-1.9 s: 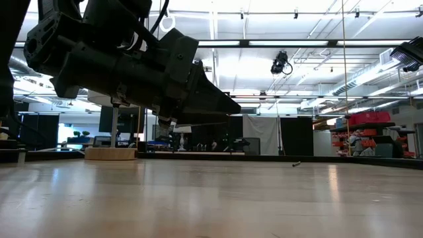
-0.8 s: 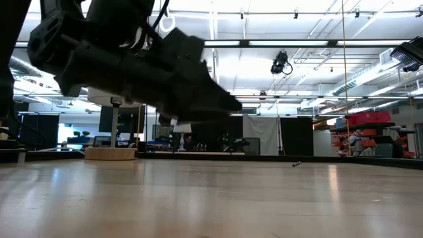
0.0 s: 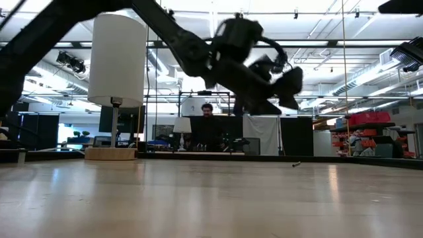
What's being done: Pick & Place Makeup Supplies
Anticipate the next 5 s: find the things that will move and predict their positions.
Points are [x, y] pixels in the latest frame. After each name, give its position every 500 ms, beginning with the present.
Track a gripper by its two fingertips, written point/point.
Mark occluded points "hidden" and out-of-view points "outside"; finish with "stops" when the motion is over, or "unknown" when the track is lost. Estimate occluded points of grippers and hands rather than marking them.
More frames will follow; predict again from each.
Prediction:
thin black makeup brush: [296, 164] [296, 164] [296, 164] [289, 164] [285, 166] [253, 167] [215, 168] [191, 168] [183, 169] [179, 169] [179, 169]
robot's left gripper: [281, 111]/[297, 105] [285, 142]/[302, 140] [287, 162]/[300, 162] [287, 183]/[288, 183] [286, 192]/[288, 193] [251, 190]/[251, 190] [205, 177]/[205, 177] [174, 166]/[174, 166] [178, 169]/[179, 169] [181, 160]/[191, 163] [190, 156]/[201, 159]
robot's right gripper: outside/[380, 8] [366, 14]/[366, 36] [365, 14]/[365, 36] [368, 16]/[368, 39] [374, 16]/[371, 41] [380, 17]/[375, 42] [396, 17]/[385, 43] [405, 8]/[390, 37] [404, 8]/[389, 37] [397, 11]/[384, 39] [397, 10]/[384, 38]

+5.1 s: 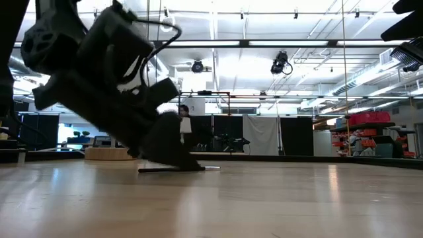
thin black makeup brush: [179, 169] [179, 169] [183, 169] [183, 169] [211, 107] [240, 41] hidden hidden hidden hidden [313, 1]
robot's left gripper: [187, 164]/[198, 167] [185, 181]/[191, 184] [188, 187]/[189, 188] [193, 177]/[194, 178] [227, 121]/[227, 121] [261, 17]/[261, 16] outside outside outside [304, 5]/outside [247, 51]/[260, 40]
robot's right gripper: [397, 10]/[384, 38] [394, 9]/[382, 37] [395, 9]/[382, 37] [399, 10]/[384, 38] [391, 21]/[380, 46] [344, 18]/[337, 41] outside outside outside outside outside

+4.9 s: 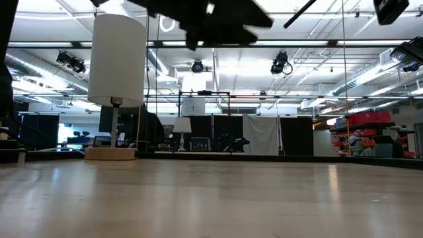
robot's left gripper: [257, 38]/[271, 23] [222, 105]/[230, 100] [210, 114]/[220, 108] [209, 114]/[219, 107] [209, 114]/[219, 107] [209, 114]/[219, 107] [208, 114]/[220, 107] [208, 114]/[220, 107] [209, 114]/[221, 106] [213, 113]/[225, 104] [214, 112]/[225, 103]
robot's right gripper: outside outside outside outside outside outside outside outside outside [367, 2]/[367, 3] [382, 11]/[381, 11]

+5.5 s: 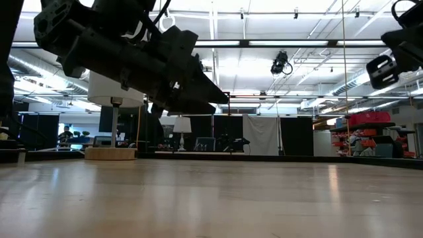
robot's left gripper: [214, 111]/[226, 102] [224, 71]/[231, 57] [200, 53]/[200, 53] [160, 56]/[160, 56] [146, 56]/[146, 56] [131, 47]/[131, 47] [118, 49]/[118, 49] [117, 64]/[117, 63] [117, 70]/[117, 70] stops
robot's right gripper: [386, 40]/[386, 40] [379, 42]/[379, 43] [380, 44]/[378, 45] [380, 44]/[378, 45] [380, 44]/[378, 45] [380, 44]/[378, 45] [380, 44]/[378, 45] [380, 43]/[378, 45] [380, 43]/[378, 45] [380, 43]/[378, 44] [346, 60]/[345, 61]

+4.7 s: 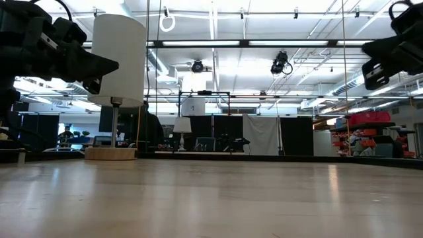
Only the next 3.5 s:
robot's right gripper: [367, 46]/[366, 47] [346, 60]/[345, 61] stops

